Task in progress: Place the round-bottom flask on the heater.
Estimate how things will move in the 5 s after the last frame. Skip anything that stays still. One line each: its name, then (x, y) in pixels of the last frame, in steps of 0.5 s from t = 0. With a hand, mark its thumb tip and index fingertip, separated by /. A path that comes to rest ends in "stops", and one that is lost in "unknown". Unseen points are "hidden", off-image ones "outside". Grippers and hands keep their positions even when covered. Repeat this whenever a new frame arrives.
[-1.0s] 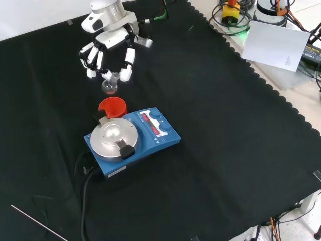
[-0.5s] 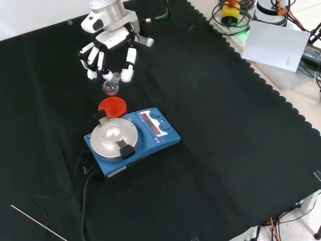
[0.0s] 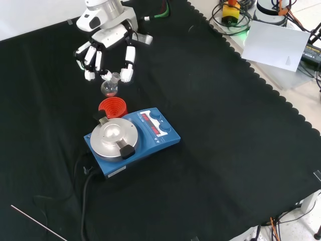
glass round-bottom flask: (110, 86) (116, 93) (120, 101) (124, 110) (127, 119) (117, 119) (114, 121) (114, 125) (114, 126) stops
white robot hand: (123, 79)/(110, 78) (128, 86)/(116, 85) (132, 94)/(120, 94) (136, 102)/(124, 103) (139, 110)/(127, 112) (129, 110)/(117, 111) (125, 112)/(113, 113) (126, 116)/(114, 117) (124, 115)/(108, 117) (120, 112)/(99, 116) (116, 108)/(90, 115)

